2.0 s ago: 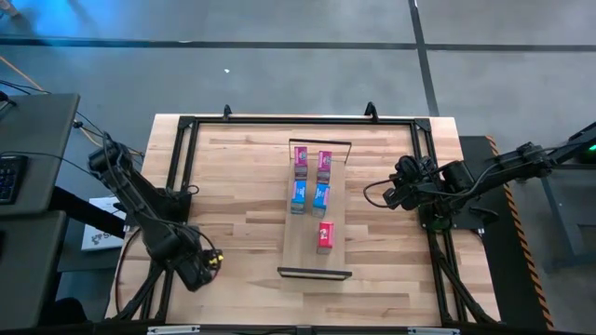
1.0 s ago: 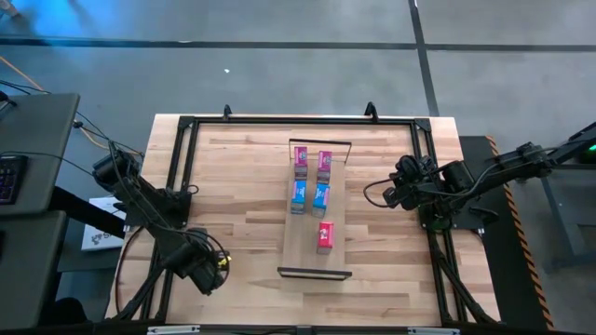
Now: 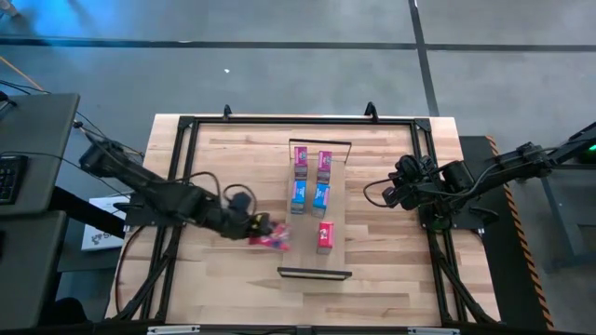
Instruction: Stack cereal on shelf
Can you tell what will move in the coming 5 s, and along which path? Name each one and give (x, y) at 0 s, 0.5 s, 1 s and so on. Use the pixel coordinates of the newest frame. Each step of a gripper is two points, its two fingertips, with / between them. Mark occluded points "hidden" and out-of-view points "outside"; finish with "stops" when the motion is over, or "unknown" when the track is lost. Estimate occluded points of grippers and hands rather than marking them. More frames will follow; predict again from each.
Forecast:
red cereal box: (270, 236) (283, 241) (286, 241) (289, 242) (292, 242) (296, 244) (300, 247) (300, 243) (298, 238) (305, 230) (304, 227)
robot's left gripper: (261, 233)/(267, 232) (277, 234)/(282, 239) (279, 217)/(275, 228) (283, 224)/(275, 231) (293, 239)/(285, 243) (292, 245)/(284, 250) (301, 240)/(289, 247) (303, 233)/(291, 241) (301, 227)/(289, 236) (303, 223)/(291, 232) (309, 212)/(304, 220)

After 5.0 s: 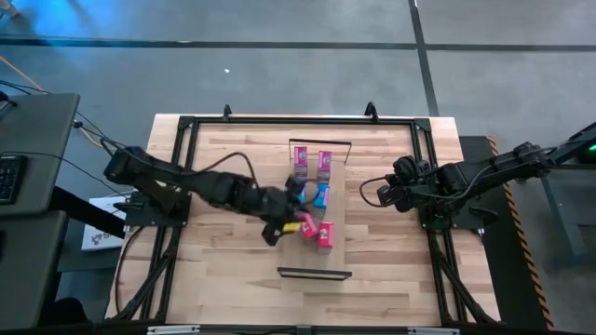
robot's left gripper: (309, 212)/(304, 220) (317, 222)/(317, 222) (314, 228)/(314, 228) (306, 236)/(306, 236) (303, 244)/(303, 244) (304, 240)/(304, 240) (293, 187)/(293, 187) (263, 174)/(263, 174) (241, 176)/(241, 176) (230, 182)/(230, 182) (229, 186)/(229, 186)
robot's right gripper: (386, 176)/(386, 176) (386, 176)/(386, 176) (387, 176)/(387, 175) (387, 175)/(387, 175) (387, 175)/(387, 175) (387, 175)/(387, 175) (386, 178)/(386, 178) (382, 179)/(382, 179) (379, 185)/(379, 185) stops

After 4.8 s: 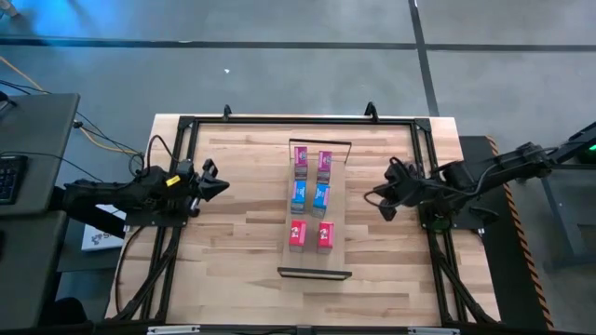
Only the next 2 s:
robot's left gripper: (229, 186)/(229, 186) (229, 187)/(229, 187) (229, 187)/(229, 187) (233, 190)/(233, 190) (238, 197)/(238, 197)
robot's right gripper: (374, 190)/(374, 190) (373, 186)/(373, 186) (386, 183)/(386, 183) (378, 197)/(378, 197) (374, 196)/(374, 196)

